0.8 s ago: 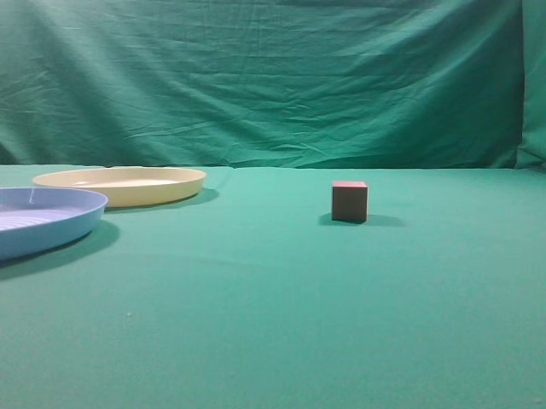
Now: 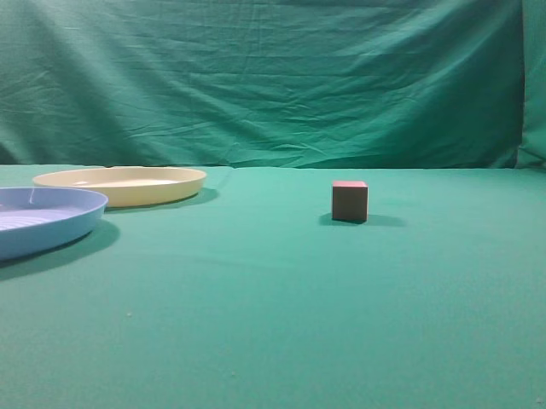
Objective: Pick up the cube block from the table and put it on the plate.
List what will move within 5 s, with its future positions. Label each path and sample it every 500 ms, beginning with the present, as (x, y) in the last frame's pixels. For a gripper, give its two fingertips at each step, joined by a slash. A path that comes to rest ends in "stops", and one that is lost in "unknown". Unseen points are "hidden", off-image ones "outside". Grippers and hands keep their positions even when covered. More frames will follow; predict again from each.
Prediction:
red-brown cube block: (350, 201) (350, 201) (350, 201) (350, 201) (350, 201) (339, 188) (288, 168) (204, 174) (134, 178) stops
black robot gripper: outside outside outside (437, 73)/(488, 59) (319, 168)/(382, 150) (306, 205)/(360, 187) (266, 179)/(307, 167) (178, 173)/(234, 157) (104, 168)/(173, 149) outside outside

